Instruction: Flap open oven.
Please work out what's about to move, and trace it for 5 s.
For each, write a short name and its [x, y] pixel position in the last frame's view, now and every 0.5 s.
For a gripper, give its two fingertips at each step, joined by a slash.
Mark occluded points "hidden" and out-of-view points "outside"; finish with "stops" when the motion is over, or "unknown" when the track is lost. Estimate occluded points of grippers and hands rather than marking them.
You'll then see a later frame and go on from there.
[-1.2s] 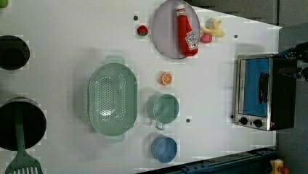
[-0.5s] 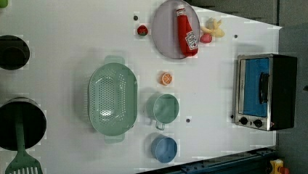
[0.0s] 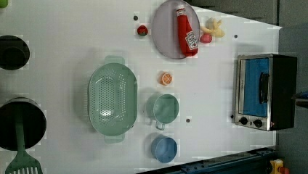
blue oven door with black handle: [256, 87] [256, 87] [256, 87] [256, 87] [256, 87] [256, 87] [255, 87] [255, 87] [248, 87] [238, 87] [233, 87]
black robot gripper: [292, 99]/[292, 97] [283, 103]/[280, 100] [279, 96]/[279, 93] [280, 95]/[280, 93] [274, 96]/[274, 94] [265, 95]/[265, 93] [261, 94]/[261, 92] [258, 92]/[258, 90] [246, 89]/[246, 87] [229, 89]/[229, 87] [221, 89]/[221, 87]

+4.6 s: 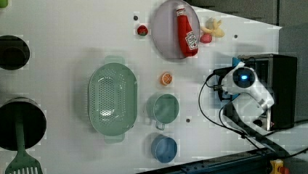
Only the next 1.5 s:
black robot gripper: [225, 89]/[225, 87] [220, 89]/[220, 87] [217, 88]/[217, 85] [222, 78]/[222, 71]

